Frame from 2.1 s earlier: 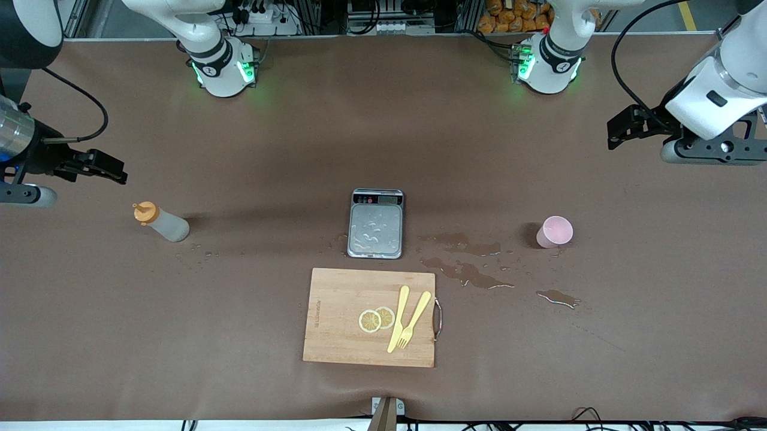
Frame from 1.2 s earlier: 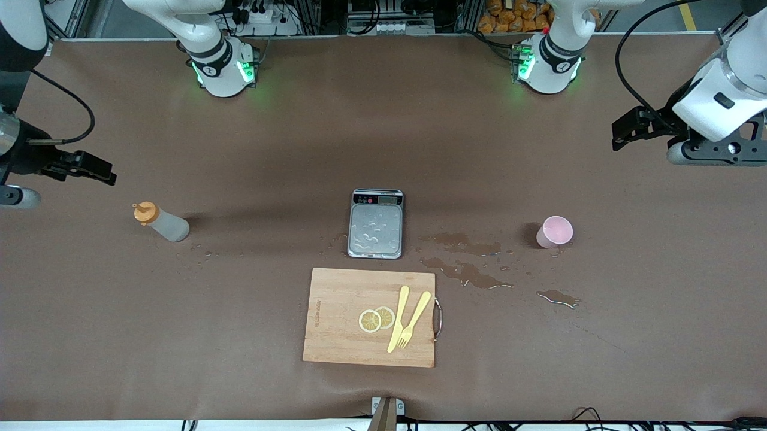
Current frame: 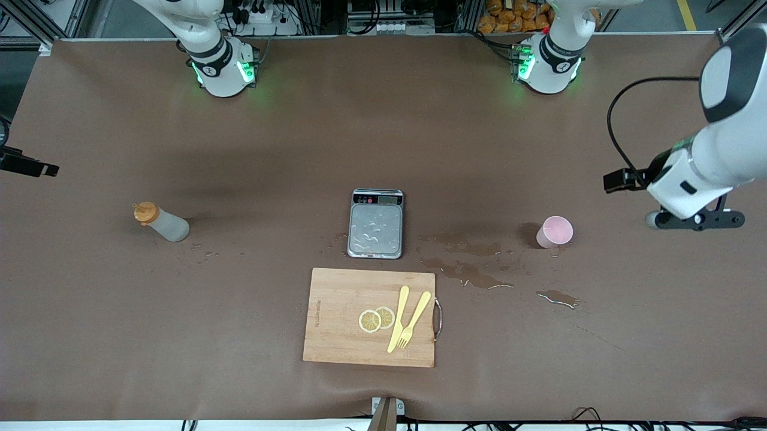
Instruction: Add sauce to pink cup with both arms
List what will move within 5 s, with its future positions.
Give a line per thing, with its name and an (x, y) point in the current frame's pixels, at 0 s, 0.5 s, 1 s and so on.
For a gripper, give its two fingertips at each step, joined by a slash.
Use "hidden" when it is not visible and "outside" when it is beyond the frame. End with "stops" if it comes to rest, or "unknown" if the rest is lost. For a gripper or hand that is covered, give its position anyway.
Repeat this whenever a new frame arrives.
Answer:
pink cup: (554, 232) (554, 232) (554, 232) (554, 232) (552, 232) (551, 232) (552, 235) (556, 245) (541, 243) (489, 224) (429, 212)
robot's left gripper: (609, 190)/(655, 189) (584, 220)/(623, 218) (572, 228)/(607, 226) (564, 235)/(596, 231) (556, 233)/(587, 229) (557, 231)/(579, 230) (560, 233)/(561, 233) (573, 249)/(575, 248) (564, 248)/(565, 248) (501, 221)/(502, 221) (445, 202)/(446, 201)
robot's right gripper: (21, 156)/(56, 171) (36, 160)/(59, 182) (42, 156)/(56, 187) (57, 163)/(56, 196) (97, 184)/(94, 216) (115, 193)/(109, 224) (126, 198)/(120, 228) (139, 202)/(133, 232) (151, 207)/(146, 237) (160, 209)/(155, 239) (166, 209)/(162, 239)

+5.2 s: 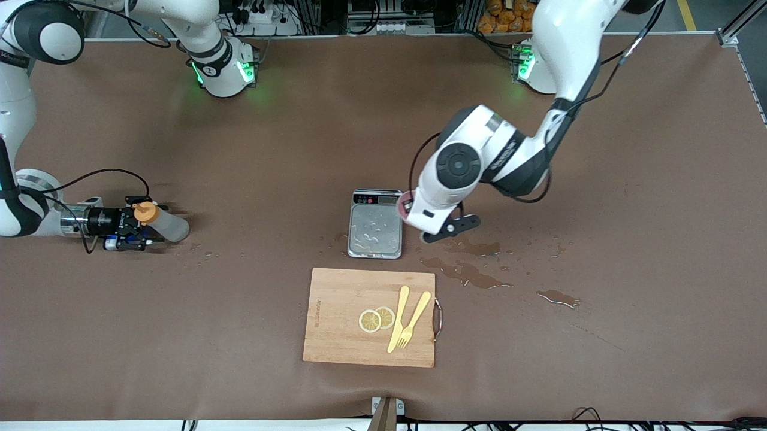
pink cup: (411, 208) (376, 223) (362, 220) stops
squeeze bottle with orange cap: (164, 223) (164, 223) (164, 223) (162, 224) (158, 228) (152, 232) (164, 230) (179, 227) (198, 224) (234, 221) (267, 217)
robot's left gripper: (425, 206)/(426, 205) (384, 219)/(385, 219) (372, 215)/(373, 214) (369, 220)/(377, 215) (360, 227)/(387, 212) (383, 219)/(414, 203) (454, 215)/(492, 202) (537, 197)/(582, 190) (616, 157)/(667, 157) (649, 148)/(701, 149) (653, 150)/(705, 150)
robot's right gripper: (167, 209)/(162, 239) (171, 213)/(168, 236) (170, 214)/(168, 234) (169, 216)/(166, 235) (165, 219)/(162, 238) (159, 222)/(157, 241) (167, 225)/(165, 246) (185, 223)/(183, 245) (209, 213)/(206, 236) (238, 207)/(234, 229) (266, 205)/(261, 223)

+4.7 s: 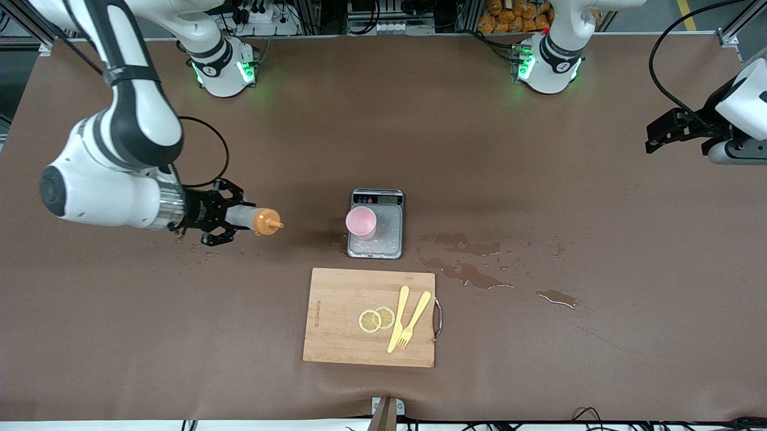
squeeze bottle with orange cap: (251, 219) (282, 216) (300, 218) (306, 215) (313, 213) (313, 212) (315, 214) (313, 216) (278, 223) (243, 231) (208, 238)
robot's left gripper: (649, 149)/(701, 150) (650, 148)/(702, 149) (629, 142)/(680, 141) (637, 140)/(688, 138) (640, 140)/(691, 138) (644, 141)/(696, 138) (645, 141)/(696, 138) (645, 142)/(696, 138) (652, 144)/(703, 140) stops
robot's right gripper: (252, 206)/(247, 227) (277, 203)/(271, 221) (290, 205)/(283, 222) (295, 205)/(289, 221) (299, 198)/(293, 214) (296, 196)/(290, 212) (296, 198)/(291, 212) (296, 200)/(290, 214) (285, 210)/(279, 225) (251, 222)/(247, 239) (211, 228)/(210, 245)

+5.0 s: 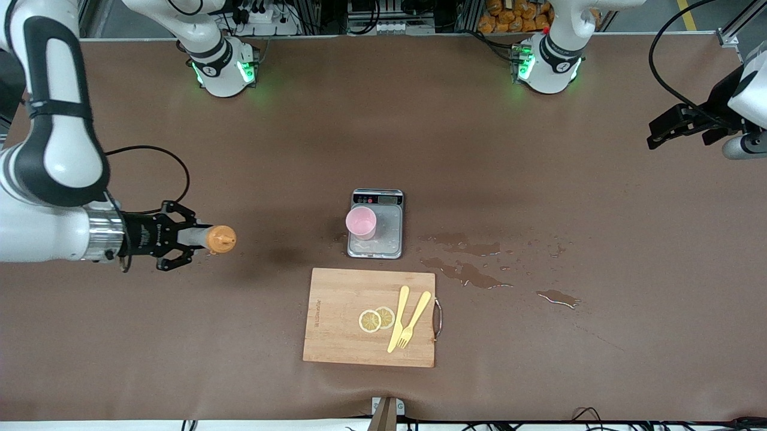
squeeze bottle with orange cap: (207, 238) (188, 228) (170, 218) stops
robot's right gripper: (210, 228)/(209, 245) (185, 222)/(185, 238) (176, 210)/(176, 225) (174, 207)/(173, 221) (178, 208)/(176, 220) (176, 210)/(173, 224) (167, 207)/(160, 236) (134, 207)/(131, 237) (103, 199)/(105, 228) (105, 198)/(115, 224) (98, 188)/(118, 212)

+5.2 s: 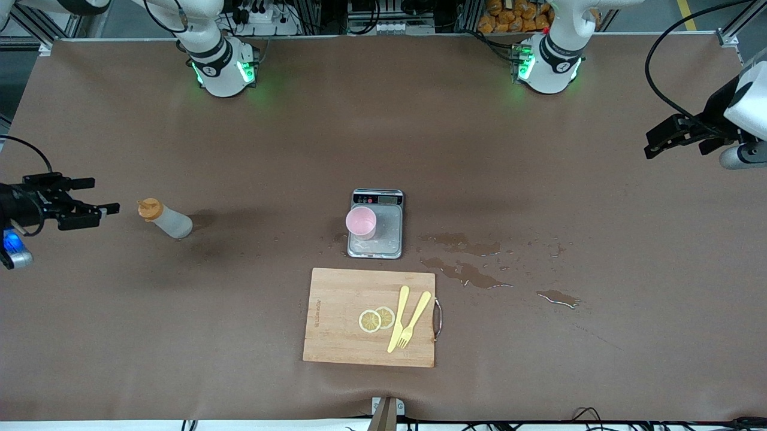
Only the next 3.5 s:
robot's right gripper: (95, 183)/(118, 206) (98, 159)/(132, 178) (35, 139)/(73, 150) (16, 151)/(57, 159) (10, 158)/(61, 164) stops

